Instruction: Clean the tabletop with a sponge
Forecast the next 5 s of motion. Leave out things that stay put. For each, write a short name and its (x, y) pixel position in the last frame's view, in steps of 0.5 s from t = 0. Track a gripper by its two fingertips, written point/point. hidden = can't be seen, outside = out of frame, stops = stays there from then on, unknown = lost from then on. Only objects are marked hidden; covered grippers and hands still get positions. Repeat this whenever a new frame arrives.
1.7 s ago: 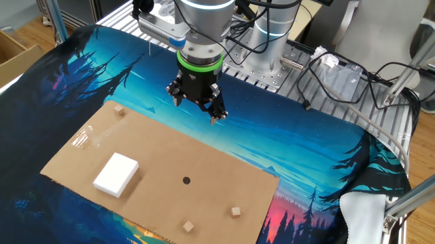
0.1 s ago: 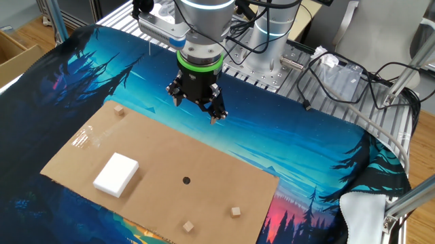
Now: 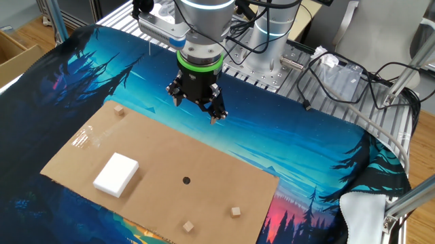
gripper: (212, 121)/(179, 104) (211, 121)/(178, 104) (203, 120)/(184, 111) (194, 116)/(193, 116) (187, 116)/(187, 116) (170, 122)/(170, 122) (153, 131)/(153, 131) (136, 139)/(136, 139) (134, 143)/(134, 143) stops

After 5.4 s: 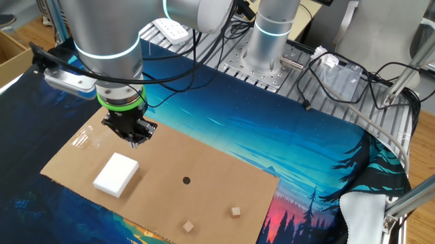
gripper: (135, 145)/(135, 145) (134, 145)/(134, 145) (134, 146)/(134, 146) (134, 145)/(134, 145) (135, 145)/(135, 145) (133, 146)/(133, 146) (118, 156)/(118, 156) (121, 159)/(119, 158) (124, 164)/(113, 158) (123, 169)/(110, 162) (123, 176)/(104, 166)

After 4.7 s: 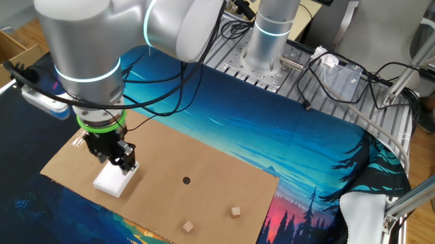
gripper: (123, 170)/(109, 163) (123, 177)/(104, 167) (121, 180)/(101, 169) (126, 182)/(101, 169) (129, 184)/(98, 167) (126, 183)/(101, 170) (126, 183)/(101, 171) (121, 181)/(106, 174) (116, 180)/(109, 177) (116, 180)/(109, 176) (120, 182)/(105, 174)

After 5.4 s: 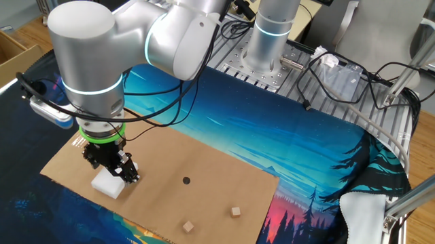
gripper: (128, 184)/(98, 167) (130, 184)/(100, 167) (130, 184)/(100, 167) (130, 184)/(99, 168) (130, 184)/(99, 168) (130, 185)/(99, 168) (130, 184)/(99, 167) (131, 190)/(100, 173) (129, 188)/(99, 173) (126, 186)/(102, 176) (121, 184)/(107, 178)

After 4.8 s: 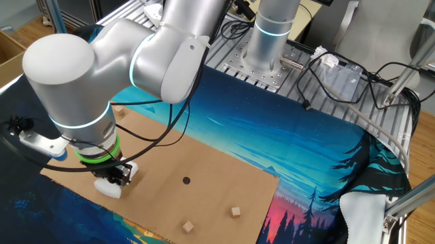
white sponge: (116, 177) (115, 175) (114, 171) (107, 161) (113, 161) (133, 163) (152, 165) (163, 166) (161, 167) (156, 167) (150, 167)
small wooden cube: (119, 110) (119, 110) (119, 110) (119, 110) (119, 110) hidden hidden hidden hidden hidden (109, 110)
gripper: (122, 184)/(107, 178) (116, 182)/(111, 180) (114, 177)/(108, 174) (108, 167)/(102, 165) (120, 168)/(115, 166) (150, 169)/(145, 166) (164, 169)/(159, 166) (163, 172)/(158, 169) (159, 172)/(154, 169) (154, 171)/(149, 169) (149, 172)/(143, 169)

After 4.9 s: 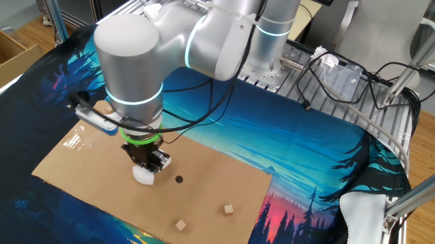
white sponge: (151, 167) (145, 166) (140, 164) (135, 163) (127, 163) (116, 162) (108, 161) (107, 162) (109, 163) (112, 164) (123, 164)
gripper: (151, 172)/(145, 169) (145, 171)/(140, 168) (140, 170)/(134, 167) (136, 169)/(131, 166) (128, 168)/(123, 165) (117, 167)/(112, 165) (107, 166)/(102, 164) (108, 167)/(102, 165) (110, 169)/(105, 166) (113, 172)/(108, 170) (125, 174)/(119, 171)

